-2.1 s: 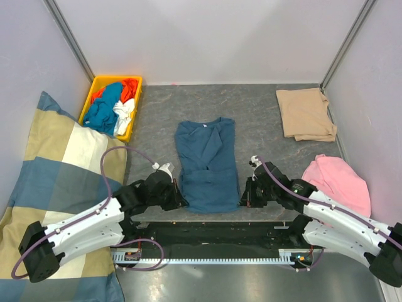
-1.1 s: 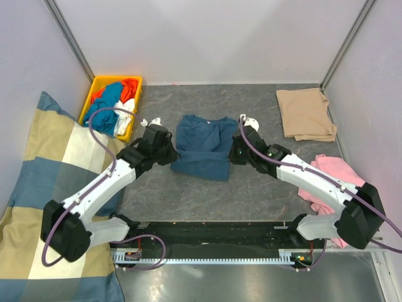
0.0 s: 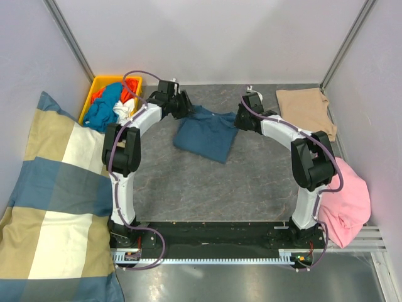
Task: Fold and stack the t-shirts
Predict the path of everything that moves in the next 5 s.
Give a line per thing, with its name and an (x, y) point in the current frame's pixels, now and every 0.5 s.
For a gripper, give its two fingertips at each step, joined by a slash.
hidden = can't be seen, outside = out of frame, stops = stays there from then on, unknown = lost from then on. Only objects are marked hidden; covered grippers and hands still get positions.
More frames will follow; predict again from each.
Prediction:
dark blue t-shirt: (208, 134) (208, 134) (208, 134) (210, 134) (211, 136) (209, 142) (202, 150) (202, 151) (202, 152) (204, 153) (209, 151)
robot's left gripper: (188, 115)/(197, 111) (171, 111)/(184, 102) (186, 139)/(200, 133) (197, 150)/(212, 145) (192, 155)/(208, 150) (181, 139)/(195, 130) (180, 136)/(195, 128) (180, 141)/(194, 133) (179, 149)/(193, 141) (178, 154)/(192, 145) (178, 154)/(192, 145)
robot's right gripper: (235, 124)/(237, 125) (243, 125)/(259, 132) (230, 120)/(247, 121) (217, 107)/(231, 106) (218, 115)/(232, 115) (222, 139)/(237, 140) (230, 153)/(248, 155) (218, 148)/(235, 150) (213, 149)/(230, 150) (218, 149)/(221, 149) (220, 146)/(220, 146)

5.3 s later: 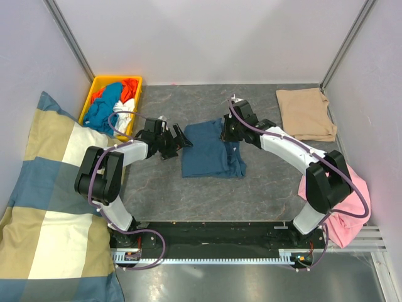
robot's left gripper: (178, 154)/(192, 145) (178, 155)/(192, 146) (179, 157)/(194, 152) (180, 162)/(195, 157) (182, 152)/(198, 148) (184, 153)/(199, 148) (185, 153)/(200, 148) (193, 143)/(208, 139) (220, 143)/(237, 144) (223, 148)/(238, 150) (229, 149)/(229, 149)
robot's right gripper: (221, 137)/(221, 137) (228, 137)/(228, 137) (227, 139)/(227, 139) (224, 137)/(235, 138) (246, 148)/(256, 150) (251, 153)/(259, 157) (245, 149)/(251, 152) (244, 151)/(245, 151) stops

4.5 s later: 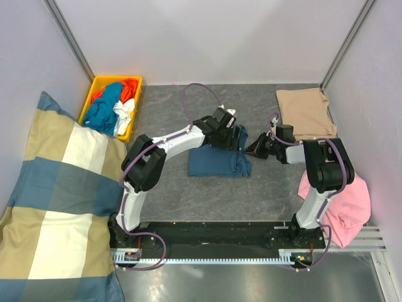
dark blue t-shirt: (218, 151) (219, 151) (221, 150) (227, 148) (229, 148) (228, 148) (225, 148) stops
robot's left gripper: (223, 148)/(239, 150) (229, 149)/(229, 149) (231, 147)/(231, 147) (239, 138)/(239, 138) (244, 138)/(244, 138) (244, 142)/(248, 143) (240, 139)/(258, 142) (221, 128)/(240, 128) (206, 143)/(225, 144) stops
robot's right gripper: (244, 152)/(244, 152) (244, 152)/(244, 152) (243, 152)/(243, 152) (243, 152)/(243, 152) (243, 152)/(243, 152) (243, 152)/(243, 152) (249, 150)/(257, 155) (253, 150)/(263, 155) (247, 141)/(258, 147) (237, 147)/(250, 154) (234, 143)/(247, 150)

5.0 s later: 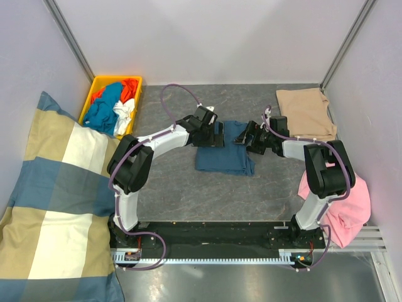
dark blue t-shirt: (224, 148) (223, 148) (222, 150) (226, 146) (247, 127) (263, 110) (283, 99) (293, 98) (298, 102) (301, 107) (304, 112)
robot's left gripper: (205, 145)/(223, 145) (204, 145)/(223, 145) (204, 145)/(223, 145) (186, 122)/(206, 119) (183, 127)/(202, 124) (183, 131)/(201, 127) (181, 136)/(199, 131) (182, 139)/(199, 134) (181, 140)/(198, 135) (181, 141)/(198, 136) (181, 143)/(198, 138)
robot's right gripper: (234, 143)/(246, 149) (227, 142)/(239, 148) (230, 152)/(230, 152) (234, 148)/(234, 148) (262, 126)/(262, 126) (277, 106)/(277, 106) (292, 96)/(292, 96) (297, 94)/(298, 94) (306, 98)/(307, 98) (311, 112)/(311, 112) (313, 109)/(332, 108)

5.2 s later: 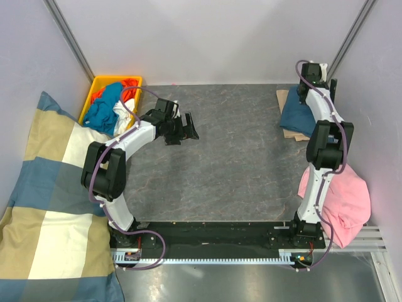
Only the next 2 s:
robot's left gripper: (181, 143)/(198, 138) (180, 141)/(197, 136) (173, 155)/(190, 151) (158, 161)/(176, 157) (149, 165)/(168, 160)
robot's right gripper: (313, 103)/(333, 104) (296, 91)/(319, 97) (254, 134)/(274, 138) (249, 157)/(270, 158) (252, 162)/(273, 163)

